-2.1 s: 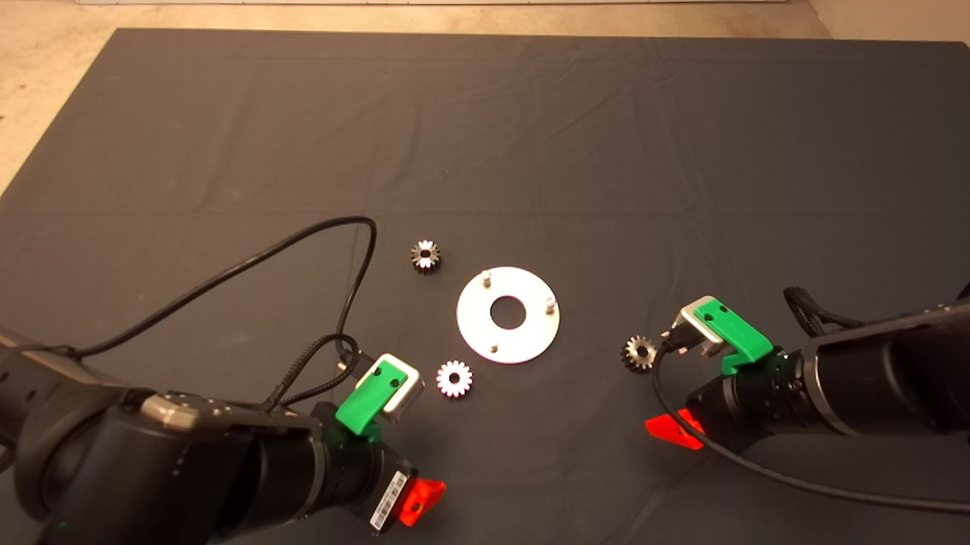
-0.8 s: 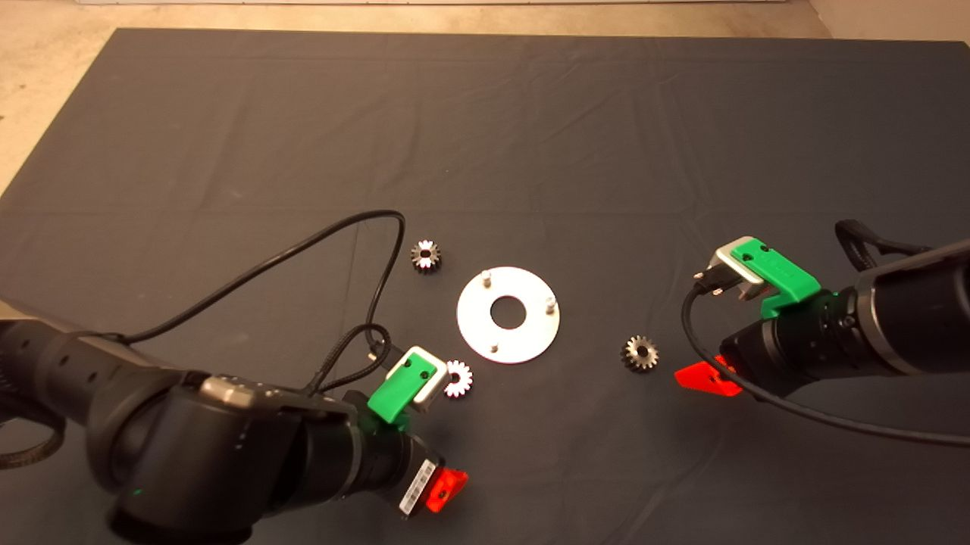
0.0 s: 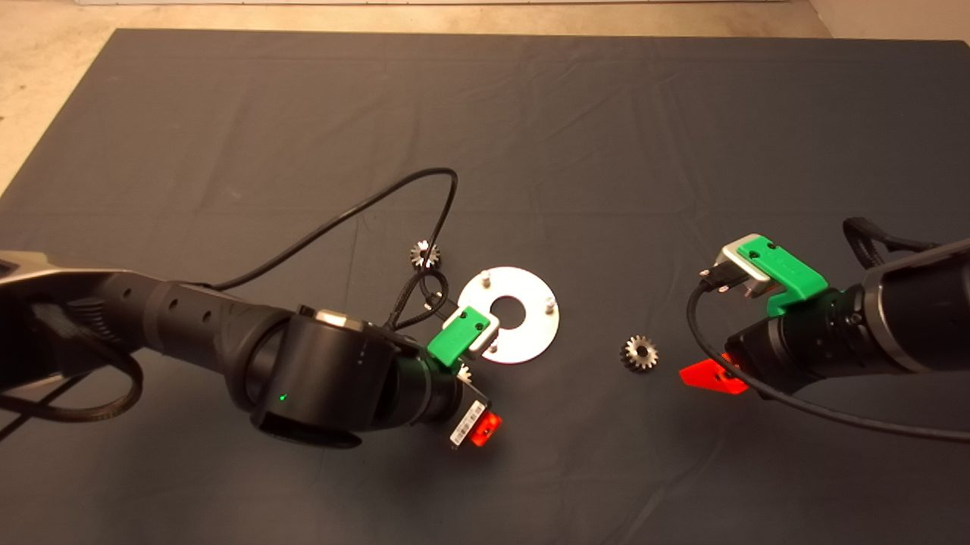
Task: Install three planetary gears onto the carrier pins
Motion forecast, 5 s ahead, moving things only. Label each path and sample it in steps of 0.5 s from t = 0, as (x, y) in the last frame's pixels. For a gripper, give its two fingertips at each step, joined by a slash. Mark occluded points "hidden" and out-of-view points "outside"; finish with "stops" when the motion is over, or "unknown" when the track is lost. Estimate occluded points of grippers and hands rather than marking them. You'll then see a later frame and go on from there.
robot's left gripper: (431, 372)/(492, 420) (431, 362)/(490, 412) (430, 360)/(488, 410) (429, 358)/(486, 408) (431, 367)/(485, 418) (433, 368)/(487, 418) (430, 366)/(482, 413) (429, 361)/(477, 404) (432, 363)/(475, 402) (435, 366)/(472, 400) (438, 369)/(469, 397)
robot's right gripper: (689, 371)/(756, 337) (695, 370)/(762, 337) (701, 369)/(769, 338) (702, 370)/(770, 338) (703, 371)/(771, 339) stops

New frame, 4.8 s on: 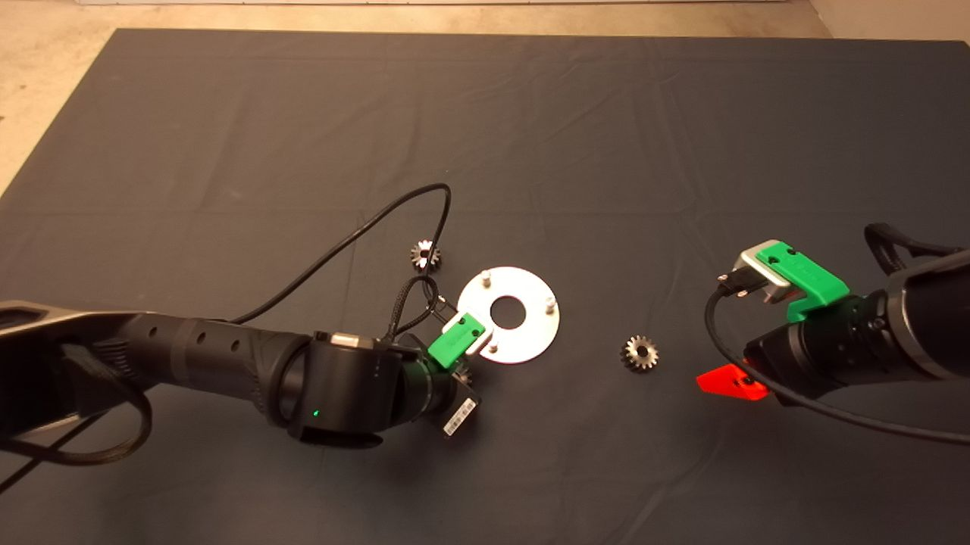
small silver gear: (455, 378) (455, 378) (455, 378) (455, 378) (455, 378) (453, 373) (452, 360) (471, 357) (488, 356) (487, 345) hidden
robot's left gripper: (437, 368)/(471, 398) (440, 371)/(467, 395) (444, 373)/(465, 392) (445, 374)/(464, 391) (446, 375)/(463, 390) (448, 377)/(465, 393) (445, 349)/(462, 365) (466, 350)/(483, 367) (482, 351)/(499, 369) (476, 339)/(493, 355) (481, 338)/(498, 354)

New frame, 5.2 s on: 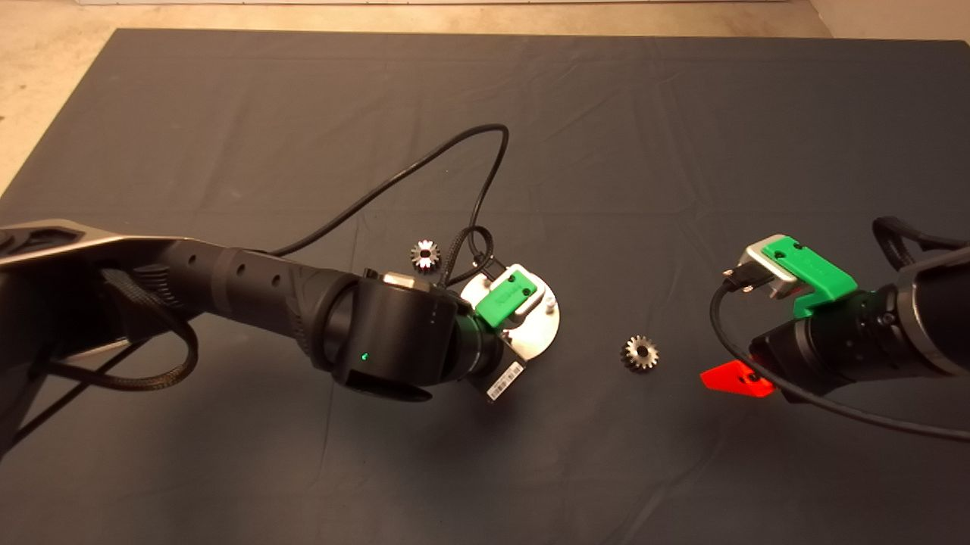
robot's left gripper: (486, 339)/(503, 356) (485, 335)/(502, 350) (484, 334)/(501, 349) (485, 342)/(502, 358) (487, 339)/(504, 354) (484, 333)/(501, 348) (484, 332)/(501, 346) (485, 332)/(502, 346) (483, 329)/(505, 347) (482, 321)/(508, 342) (461, 279)/(488, 302)
robot's right gripper: (711, 375)/(780, 342) (712, 371)/(782, 338) (713, 368)/(784, 334) (715, 368)/(785, 334) (717, 365)/(787, 331) (717, 365)/(788, 331) (719, 360)/(790, 326) stops

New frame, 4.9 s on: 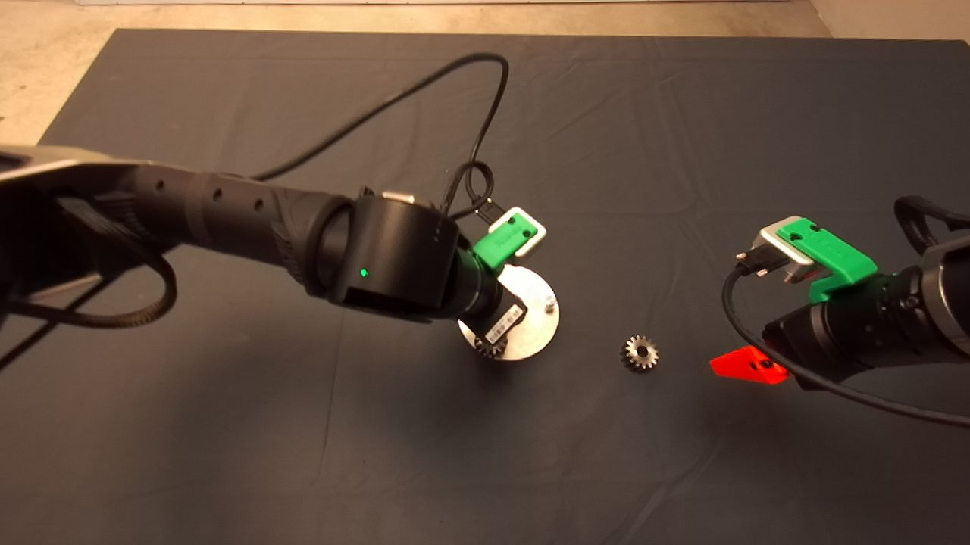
robot's left gripper: (475, 285)/(502, 309) (436, 272)/(465, 296) (407, 256)/(442, 282) (412, 235)/(448, 261) (415, 253)/(450, 278) (415, 250)/(450, 274) (413, 242)/(447, 266) (415, 245)/(447, 267) (415, 254)/(444, 275) (417, 255)/(441, 272) (418, 256)/(436, 269)
robot's right gripper: (721, 361)/(792, 327) (723, 359)/(796, 324) (735, 348)/(811, 313) (745, 343)/(823, 307) (750, 344)/(828, 307) stops

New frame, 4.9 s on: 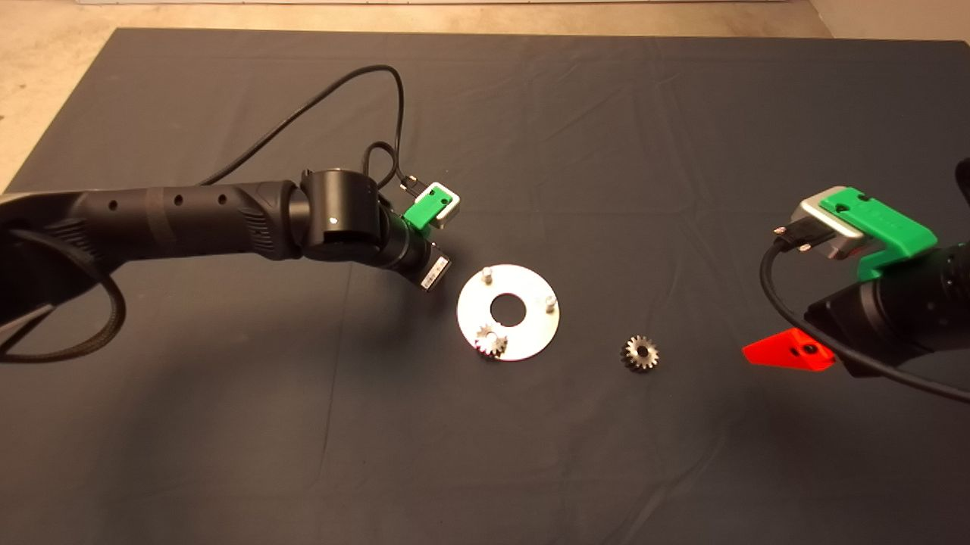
robot's left gripper: (418, 256)/(437, 269) (419, 256)/(436, 268) (420, 257)/(434, 267) (425, 275)/(439, 287) (434, 250)/(448, 263) (458, 261)/(472, 273) (475, 265)/(490, 277) (480, 254)/(495, 265) (479, 253)/(494, 264) (478, 253)/(493, 264) (478, 261)/(493, 272)
robot's right gripper: (753, 349)/(832, 312) (754, 349)/(832, 312) (754, 349)/(832, 312) (754, 349)/(832, 312) (756, 344)/(835, 307) (757, 343)/(836, 305) (761, 339)/(841, 302) stops

